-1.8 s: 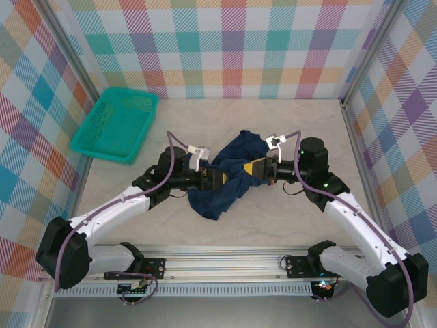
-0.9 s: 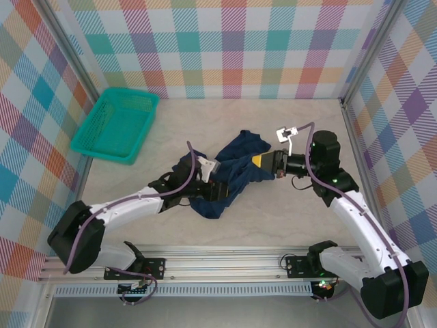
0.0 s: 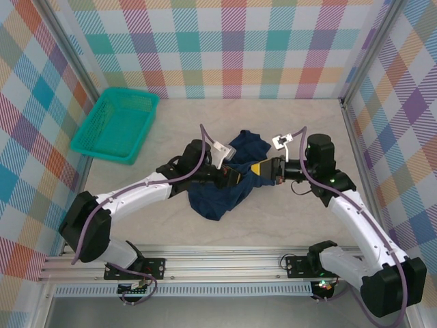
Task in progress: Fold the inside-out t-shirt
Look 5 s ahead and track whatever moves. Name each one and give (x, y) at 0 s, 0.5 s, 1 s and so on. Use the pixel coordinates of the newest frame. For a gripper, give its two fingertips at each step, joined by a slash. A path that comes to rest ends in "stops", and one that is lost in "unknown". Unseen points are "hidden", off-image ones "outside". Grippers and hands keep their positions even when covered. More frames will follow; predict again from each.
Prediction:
robot's left gripper: (239, 175)/(241, 177) (234, 178)/(234, 178) (221, 171)/(223, 171) (219, 179)/(227, 184) (228, 174)/(235, 178) (232, 173)/(232, 173) (227, 170)/(227, 170) (213, 172)/(213, 173) (214, 188)/(220, 189) (221, 186)/(225, 187) (220, 185)/(224, 186)
robot's right gripper: (253, 167)/(253, 167) (259, 166)/(259, 166) (254, 171)/(254, 171) (244, 169)/(244, 169) (244, 169)/(244, 169) (246, 170)/(246, 170) (252, 169)/(252, 169) (245, 170)/(245, 170) (242, 166)/(242, 166) stops

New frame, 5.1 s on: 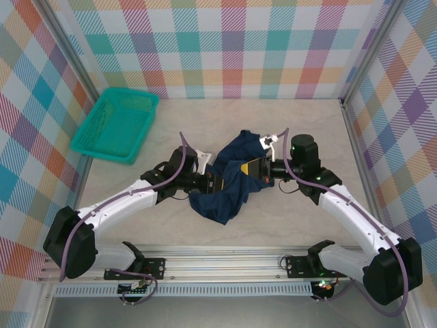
robot's left gripper: (220, 184)/(223, 185) (215, 180)/(218, 180) (221, 190)/(226, 193) (220, 182)/(227, 187) (226, 181)/(227, 181) (231, 178)/(231, 178) (214, 169)/(214, 169) (207, 182)/(207, 182) (230, 184)/(230, 184) (233, 183)/(240, 187) (237, 192)/(239, 195)
robot's right gripper: (242, 167)/(242, 167) (244, 171)/(244, 171) (242, 170)/(242, 170) (242, 170)/(242, 170) (242, 169)/(242, 169) (248, 165)/(248, 165) (253, 166)/(253, 166) (245, 173)/(245, 173) (257, 164)/(257, 164) (261, 168)/(261, 168) (262, 164)/(262, 164)

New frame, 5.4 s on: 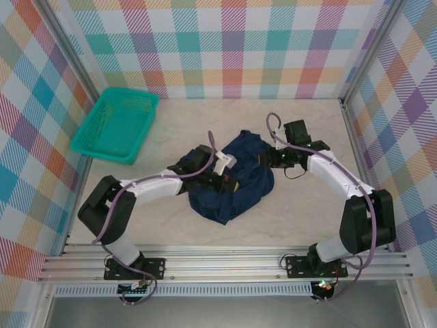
robot's left gripper: (238, 187)/(238, 187) (235, 185)/(235, 185) (234, 185)/(234, 185) (232, 187)/(232, 187) (223, 187)/(228, 189) (232, 184)/(239, 189) (234, 183)/(234, 183) (224, 189)/(224, 189) (215, 199)/(219, 201) (203, 187)/(211, 187) (206, 185)/(215, 184)
robot's right gripper: (261, 160)/(268, 161) (244, 172)/(251, 172) (238, 174)/(241, 174) (243, 171)/(243, 171) (244, 168)/(244, 168) (241, 162)/(241, 162) (242, 161)/(244, 161) (236, 180)/(240, 178) (234, 189)/(237, 188) (237, 196)/(238, 195) (228, 200)/(228, 200)

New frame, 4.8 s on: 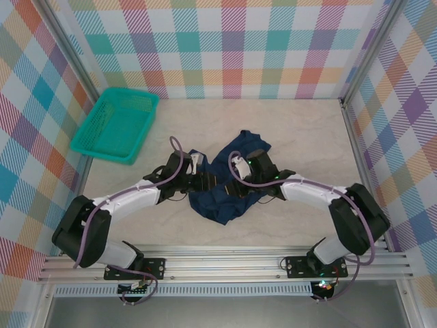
navy blue t-shirt: (229, 178) (229, 178) (229, 178) (229, 178) (229, 178) (229, 178) (228, 178) (226, 177) (212, 174) (204, 167) (202, 168)
robot's left gripper: (205, 182)/(214, 181) (213, 186)/(222, 186) (215, 190)/(223, 192) (219, 187)/(222, 188) (219, 188)/(221, 189) (217, 172)/(217, 172) (203, 170)/(203, 170) (172, 157)/(172, 157) (160, 148)/(160, 148) (154, 124)/(154, 124) (133, 120)/(133, 120)
robot's right gripper: (226, 189)/(228, 187) (229, 204)/(230, 204) (229, 203)/(230, 203) (230, 202)/(230, 202) (230, 202)/(230, 202) (232, 203)/(233, 203) (237, 188)/(242, 185) (264, 169)/(274, 169) (252, 166)/(261, 168) (273, 149)/(273, 149) (273, 174)/(281, 175)

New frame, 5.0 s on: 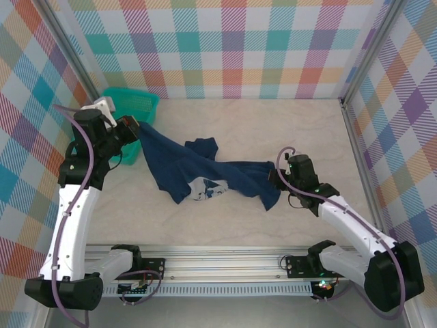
navy blue t-shirt: (202, 168) (207, 177) (207, 177) (208, 177) (200, 145) (196, 158) (200, 159) (198, 147) (190, 138) (187, 135) (203, 156)
robot's left gripper: (133, 120)/(133, 120) (143, 145)/(143, 145) (145, 145)/(145, 145) (144, 145)/(144, 145) (97, 98)/(97, 98) (12, 88)/(12, 88) (68, 58)/(68, 58) (76, 8)/(76, 8) (32, 11)/(32, 11) (28, 14)/(28, 14) (144, 48)/(147, 48)
robot's right gripper: (273, 174)/(281, 175) (271, 184)/(284, 186) (271, 193)/(280, 195) (274, 190)/(274, 190) (306, 108)/(306, 108) (345, 112)/(345, 112) (326, 95)/(326, 95) (308, 34)/(308, 34) (330, 45)/(330, 45) (338, 59)/(338, 59) (287, 73)/(291, 72)

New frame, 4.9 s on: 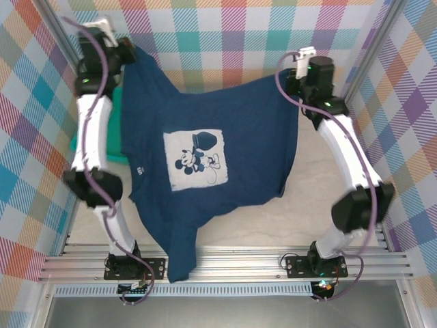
navy blue t-shirt: (202, 154) (207, 166) (208, 168) (208, 168) (208, 165) stops
robot's left gripper: (128, 41)/(128, 41) (159, 86)/(172, 81) (184, 152)/(198, 147) (174, 186)/(188, 181) (171, 182)/(184, 175) stops
robot's right gripper: (296, 72)/(296, 72) (275, 105)/(286, 103) (280, 185)/(294, 187) (291, 188)/(294, 189) (309, 173)/(309, 173) (289, 180)/(300, 182) (275, 192)/(287, 191) (299, 184)/(304, 184) (289, 185)/(300, 185) (283, 187)/(292, 187) (297, 184)/(297, 184)

